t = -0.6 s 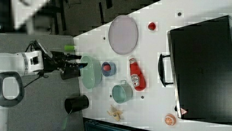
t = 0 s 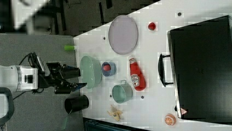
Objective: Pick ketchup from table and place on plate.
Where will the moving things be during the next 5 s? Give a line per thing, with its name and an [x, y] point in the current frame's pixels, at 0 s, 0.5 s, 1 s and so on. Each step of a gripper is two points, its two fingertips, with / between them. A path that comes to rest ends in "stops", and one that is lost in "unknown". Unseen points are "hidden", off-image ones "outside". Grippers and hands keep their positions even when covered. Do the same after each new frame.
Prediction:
red ketchup bottle: [137, 75] [137, 75] [137, 75] [137, 75] [137, 73] [137, 72] [131, 68] [121, 62] [113, 53] [110, 36] [114, 32]
black robot gripper: [87, 84]/[79, 69] [101, 81]/[94, 71] [115, 78]/[109, 72] [130, 76]/[124, 74] [139, 80]/[134, 78] [144, 80]/[139, 78] [138, 76]/[133, 74] [128, 70]/[123, 68] [120, 61]/[115, 60] [118, 45]/[114, 44] [121, 40]/[116, 39]

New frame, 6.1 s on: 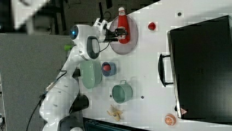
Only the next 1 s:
black robot gripper: [128, 33]/[124, 32] [104, 38]/[98, 37] [89, 41]/[83, 40]

